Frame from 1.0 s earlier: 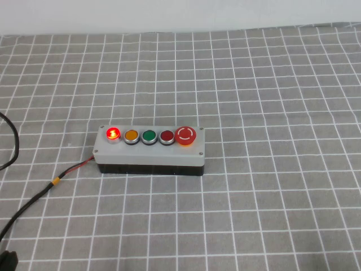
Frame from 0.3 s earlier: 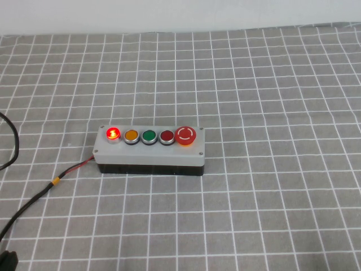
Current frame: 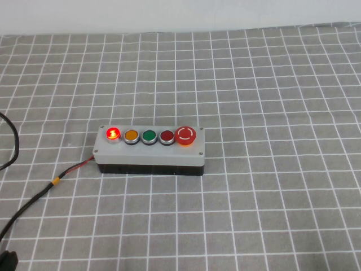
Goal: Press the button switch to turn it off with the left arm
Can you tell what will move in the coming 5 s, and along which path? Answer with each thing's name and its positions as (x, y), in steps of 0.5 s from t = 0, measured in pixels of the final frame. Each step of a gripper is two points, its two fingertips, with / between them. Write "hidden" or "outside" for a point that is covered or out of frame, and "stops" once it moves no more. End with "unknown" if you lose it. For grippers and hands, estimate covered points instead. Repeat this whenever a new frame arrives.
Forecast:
black robot gripper: (6, 252)/(13, 253) (0, 222)/(4, 225) (26, 209)/(33, 216) (71, 145)/(70, 153) (110, 122)/(106, 124) (112, 132)/(108, 134) (113, 134)/(109, 136) (113, 135)/(109, 138) (72, 148)/(72, 150) (31, 161)/(36, 163) (5, 175)/(13, 177)

